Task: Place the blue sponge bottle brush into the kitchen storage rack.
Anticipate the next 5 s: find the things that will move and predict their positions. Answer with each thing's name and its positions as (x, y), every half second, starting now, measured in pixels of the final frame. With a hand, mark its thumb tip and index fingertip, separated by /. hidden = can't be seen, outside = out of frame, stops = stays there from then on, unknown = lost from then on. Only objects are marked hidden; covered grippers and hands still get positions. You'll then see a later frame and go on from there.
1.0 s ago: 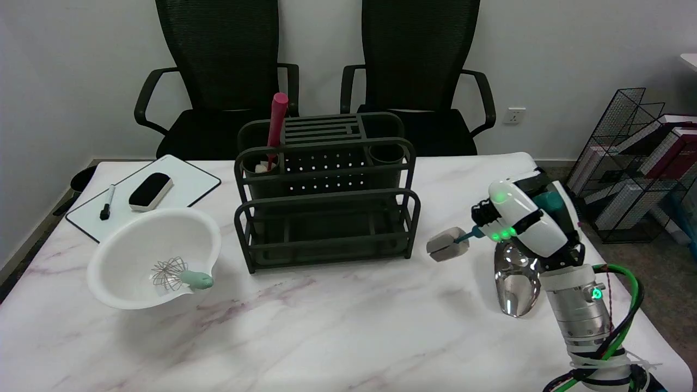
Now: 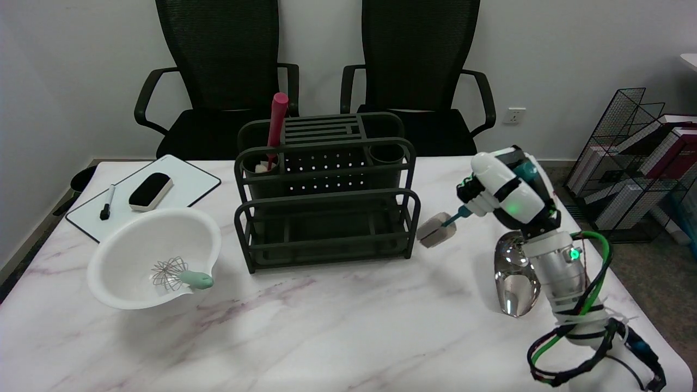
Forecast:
blue sponge bottle brush: (475, 204) (502, 169) (502, 123) (475, 93) (444, 65) (419, 55) (408, 62) (406, 72) (409, 81) (410, 88) (407, 94)
five-fingered robot hand: (476, 159)/(486, 167) (500, 112)/(509, 123) (501, 54)/(512, 70) (476, 28)/(485, 38) (447, 7)/(455, 10) (419, 0)/(427, 0) (402, 0)/(412, 0) (398, 0)/(408, 7) (398, 1)/(409, 17) (397, 7)/(408, 26) (394, 15)/(404, 34)

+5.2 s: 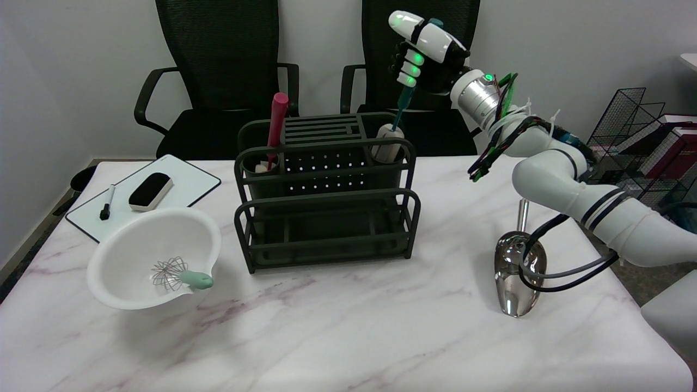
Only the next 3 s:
blue sponge bottle brush: (406, 96) (406, 103) (406, 110) (406, 119) (408, 126) (410, 129) (413, 133)
five-fingered robot hand: (392, 17)/(403, 37) (391, 28)/(402, 46) (393, 38)/(398, 46) (391, 52)/(391, 36) (405, 61)/(407, 29) (431, 63)/(442, 28) (457, 65)/(476, 27)

